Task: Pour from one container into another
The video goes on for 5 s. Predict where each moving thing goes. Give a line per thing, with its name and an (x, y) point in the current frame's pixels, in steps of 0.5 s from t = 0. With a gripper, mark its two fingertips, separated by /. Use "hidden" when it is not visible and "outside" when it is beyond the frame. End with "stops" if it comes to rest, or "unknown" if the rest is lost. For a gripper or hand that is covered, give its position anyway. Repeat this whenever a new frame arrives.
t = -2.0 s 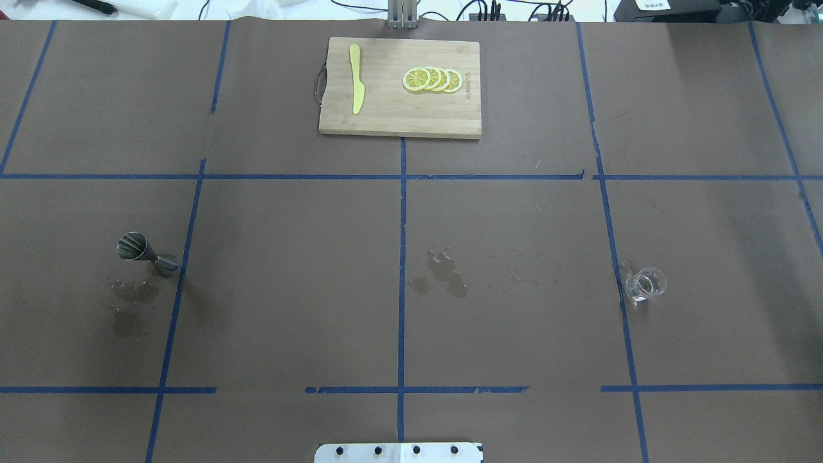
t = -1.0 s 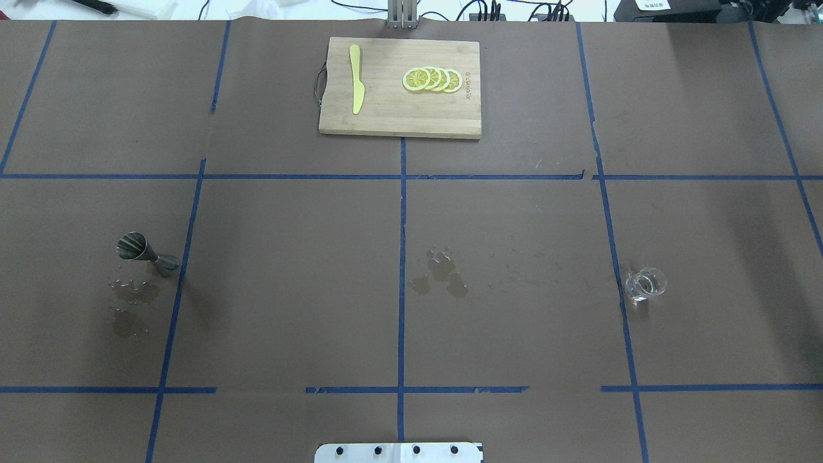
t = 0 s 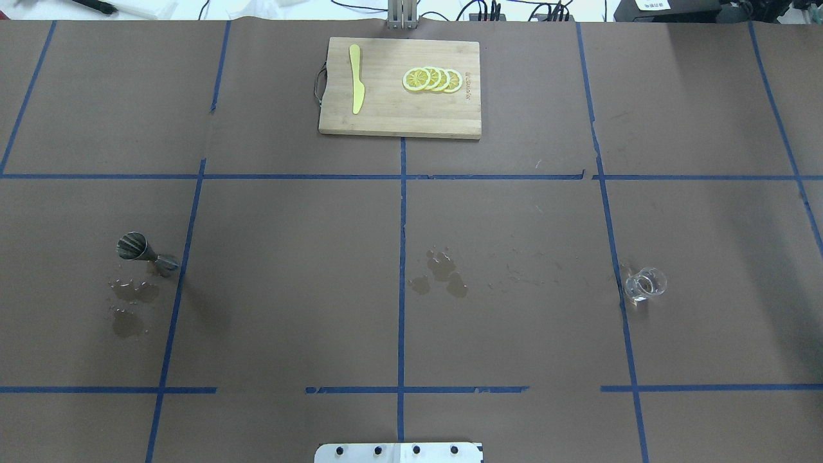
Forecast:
robot's left gripper: outside (9, 143)/(59, 142) (39, 157)/(93, 154) (81, 181)/(134, 180) (85, 225)/(142, 221) (86, 253)/(140, 247) (86, 258)/(139, 253) (103, 265)/(156, 262) (117, 271)/(168, 269) (117, 276)/(165, 274) (117, 275)/(162, 273)

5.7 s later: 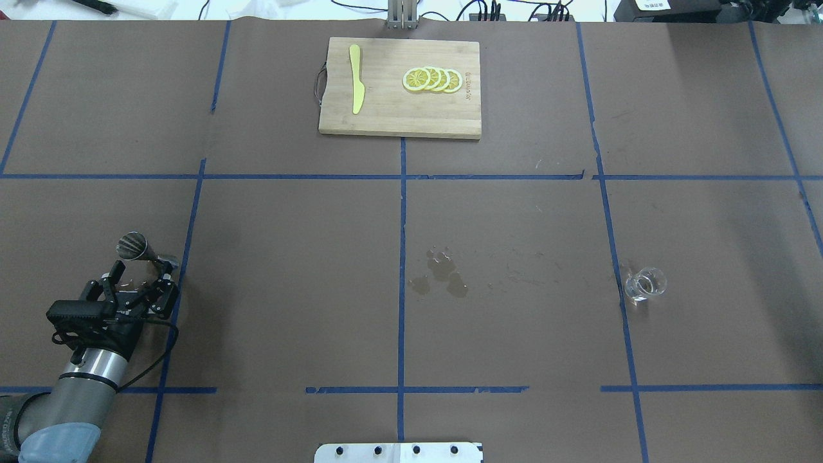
steel jigger: (147, 255) (147, 255) (147, 255) (147, 255) (145, 254) (147, 249) (166, 235) (193, 218) (241, 194) (287, 185) (329, 183)
robot's left gripper: (125, 264)/(170, 265) (126, 253)/(169, 255) (132, 250)/(168, 251) (145, 247)/(170, 248) (149, 249)/(165, 249) (152, 242)/(164, 244) (165, 230)/(176, 232) (203, 211)/(215, 213) (252, 184)/(264, 188) (296, 184)/(307, 189) (340, 180)/(351, 187)
robot's right gripper: outside outside outside outside outside outside outside outside outside (768, 165)/(804, 148) (713, 192)/(749, 179)

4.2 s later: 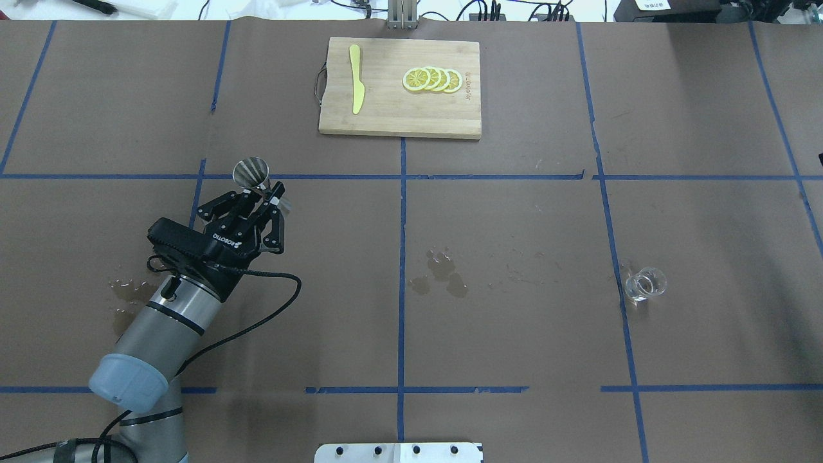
steel jigger: (260, 185) (305, 185) (339, 180) (358, 175) stops
robot's left gripper: (272, 180)/(283, 185) (314, 185)/(325, 190) (350, 177)/(360, 184) (360, 173)/(370, 180) stops
robot's right gripper: (808, 157)/outside (748, 174)/(783, 158) (688, 208)/(726, 198) (642, 247)/(686, 238) (627, 272)/(676, 262) (630, 289)/(679, 283) (633, 294)/(682, 289) (622, 298)/(669, 293) (615, 298)/(661, 293) (611, 290)/(658, 285) (613, 284)/(658, 280)

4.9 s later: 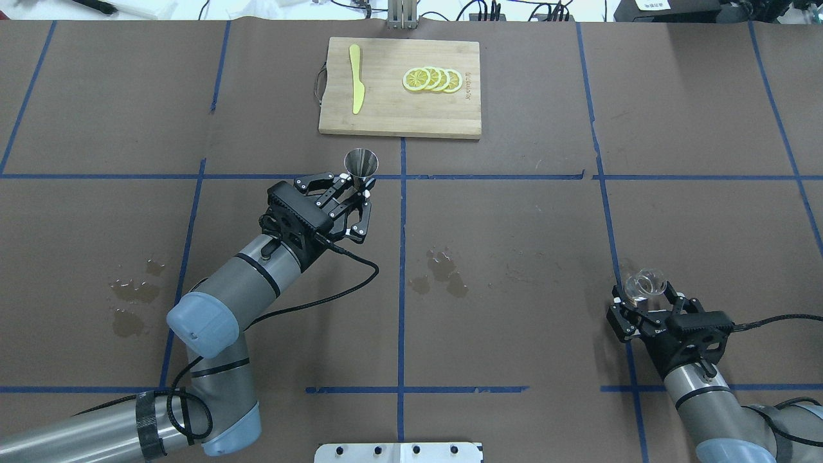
steel jigger: (363, 174) (362, 174) (361, 174) (361, 174) (361, 174) (361, 174) (366, 177) (372, 183) (378, 193) (382, 204) (386, 214)
small clear glass cup: (646, 284) (646, 284) (646, 284) (643, 284) (637, 283) (628, 277) (596, 266) (558, 255) (502, 244) (452, 224) (430, 188)
robot's left gripper: (364, 172)/(373, 180) (363, 172)/(373, 180) (363, 172)/(372, 179) (362, 172)/(372, 179) (362, 171)/(372, 179) (362, 171)/(372, 179) (363, 172)/(372, 179) (375, 184)/(384, 193) (383, 193)/(391, 202) (389, 208)/(397, 217) (394, 220)/(402, 229)
robot's right gripper: (612, 285)/(658, 281) (614, 282)/(659, 278) (615, 280)/(659, 277) (616, 279)/(656, 275) (612, 274)/(637, 273) (605, 266)/(630, 263) (586, 255)/(613, 250) (534, 247)/(562, 238) (471, 237)/(501, 227) (428, 221)/(460, 209) (409, 181)/(442, 168)

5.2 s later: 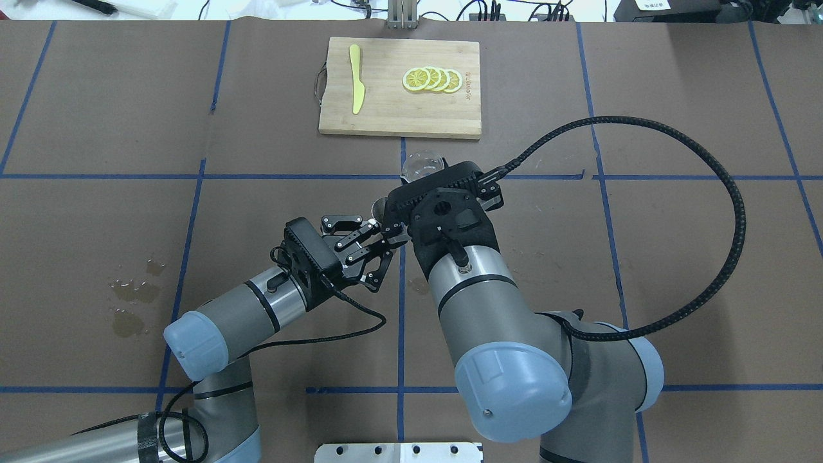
small clear glass cup: (423, 175) (415, 182) (413, 185) (411, 186) (411, 186) (411, 186) (411, 186) (411, 186) (410, 184) stops
robot's right gripper: (405, 175)/(438, 161) (399, 186)/(432, 171) (399, 191)/(431, 174) (398, 193)/(429, 174) (400, 192)/(430, 173) (404, 192)/(432, 172) stops

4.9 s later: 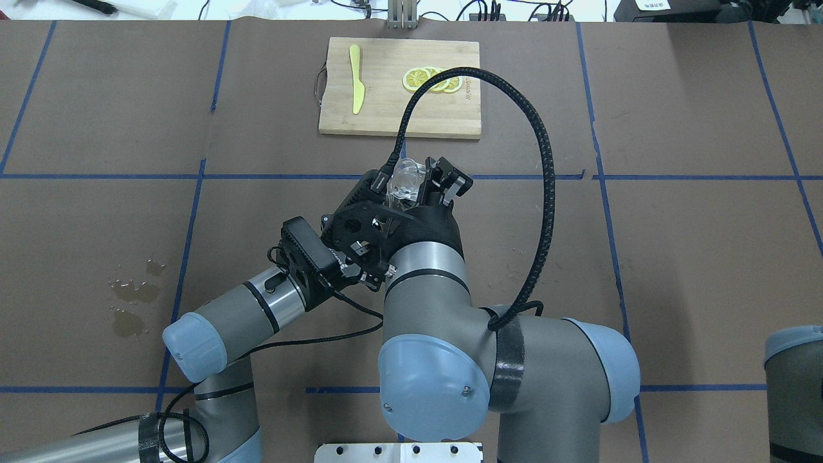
steel jigger: hidden hidden hidden (387, 216) (387, 216) (387, 216) (387, 216) (387, 216) hidden (377, 208) (316, 184)
small clear glass cup: (406, 181) (405, 181) (403, 180) (401, 179) (400, 178) (399, 177) (398, 175) (399, 173) (408, 170) (432, 164) (500, 172)
robot's left gripper: (396, 218)/(404, 227) (395, 219)/(403, 228) (394, 219)/(403, 229) (395, 222)/(403, 231) (396, 222)/(404, 231) (396, 222)/(405, 232) (397, 222)/(405, 231) (397, 222)/(405, 231) (397, 221)/(405, 230) (392, 206)/(400, 215) (331, 181)/(340, 189)
robot's right gripper: (408, 187)/(429, 161) (410, 188)/(429, 161) (406, 186)/(424, 158) (406, 185)/(423, 156) (406, 184)/(422, 155) (406, 183)/(420, 153) (406, 181)/(419, 150) (405, 180)/(420, 150) (394, 178)/(419, 155) (417, 169)/(450, 154) (479, 171)/(512, 163)

